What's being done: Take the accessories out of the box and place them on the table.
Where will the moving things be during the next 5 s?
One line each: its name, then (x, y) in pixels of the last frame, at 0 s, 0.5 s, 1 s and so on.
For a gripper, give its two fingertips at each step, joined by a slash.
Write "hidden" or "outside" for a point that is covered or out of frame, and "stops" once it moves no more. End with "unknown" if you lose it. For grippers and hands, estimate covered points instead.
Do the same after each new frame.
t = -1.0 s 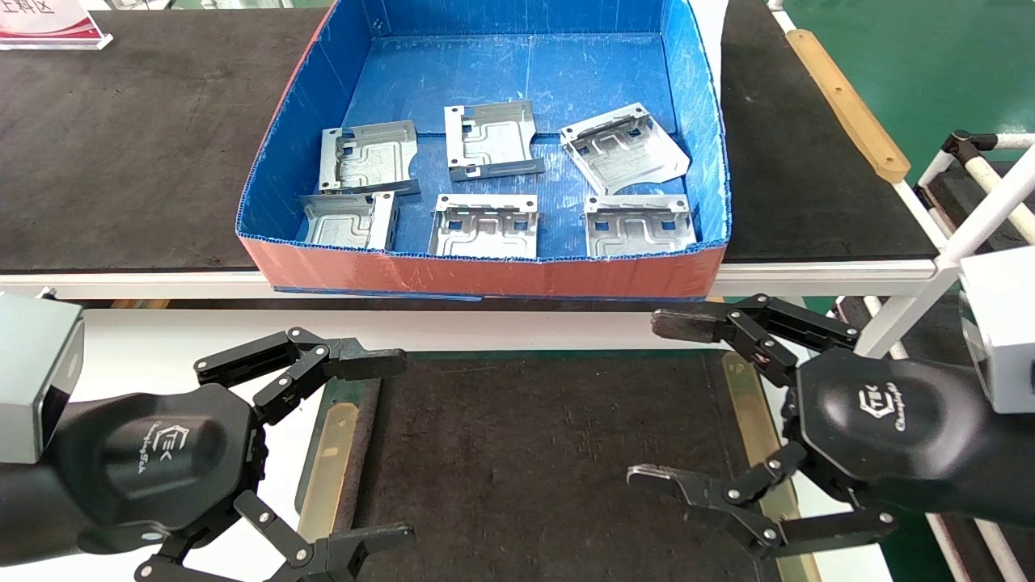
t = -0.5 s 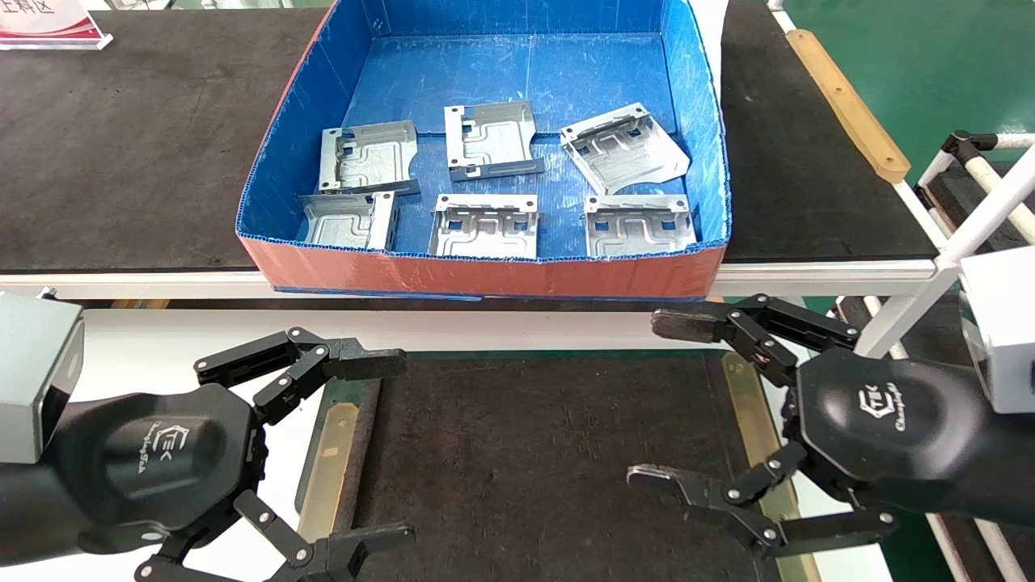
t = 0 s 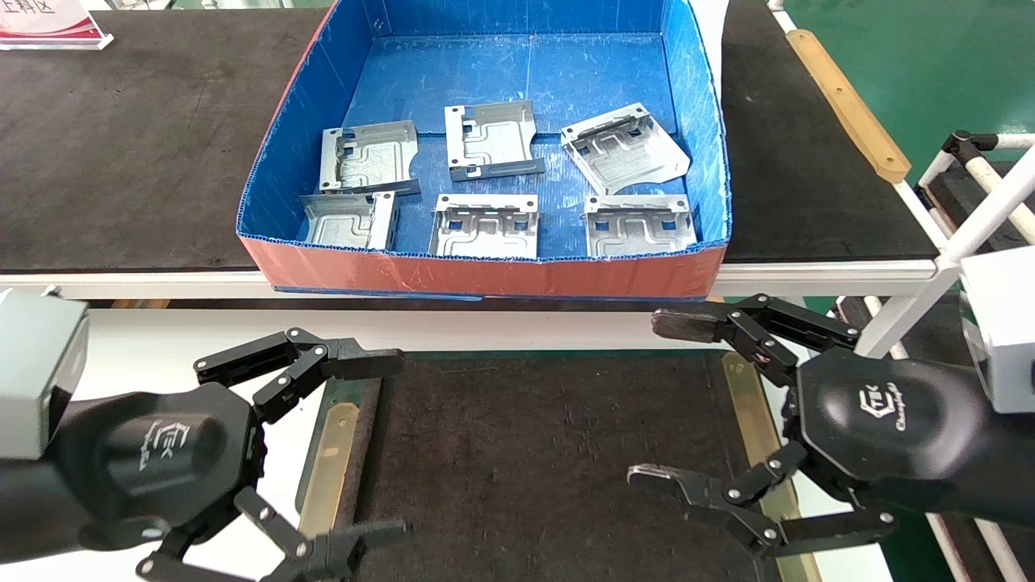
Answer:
robot's left gripper: (394, 466)/(385, 345) (409, 331)/(381, 250) (427, 228)/(388, 171) (457, 165)/(411, 124) (479, 149)/(429, 119) (482, 143)/(430, 118) (474, 127)/(420, 106) (473, 131)/(418, 111) (471, 132)/(417, 112) (469, 130)/(424, 114) (462, 126)/(437, 117)
robot's right gripper: (678, 453)/(687, 339) (678, 453)/(687, 339) (678, 453)/(687, 339) (678, 453)/(687, 339) (678, 453)/(687, 339) (678, 453)/(687, 339) (678, 453)/(687, 339) (678, 453)/(687, 339) (677, 451)/(686, 339) (668, 438)/(677, 347) (658, 410)/(663, 367)

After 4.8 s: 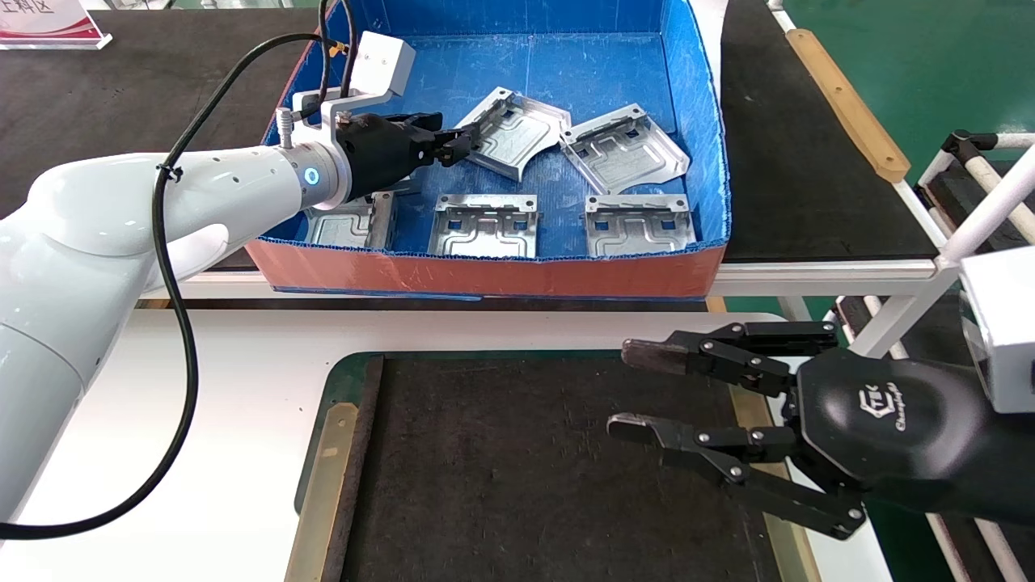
stamped metal bracket: (513, 133) (503, 128) (479, 112) (493, 158) (508, 204) (533, 281) (573, 455) (624, 464) (652, 443) (684, 435) (681, 440)
robot's left gripper: (465, 128)/(432, 115) (453, 123)/(440, 118) (429, 107)/(419, 102) (427, 108)/(418, 99) (454, 156)/(448, 143) (485, 231)/(482, 215) (536, 375)/(535, 358) (589, 410)/(586, 397) (617, 399)/(614, 388) (643, 393)/(639, 381) (645, 396)/(642, 385)
robot's right gripper: (661, 421)/(668, 358) (657, 398)/(659, 377) (657, 390)/(658, 384) (657, 400)/(660, 375) (663, 426)/(670, 355) (674, 447)/(683, 342) stops

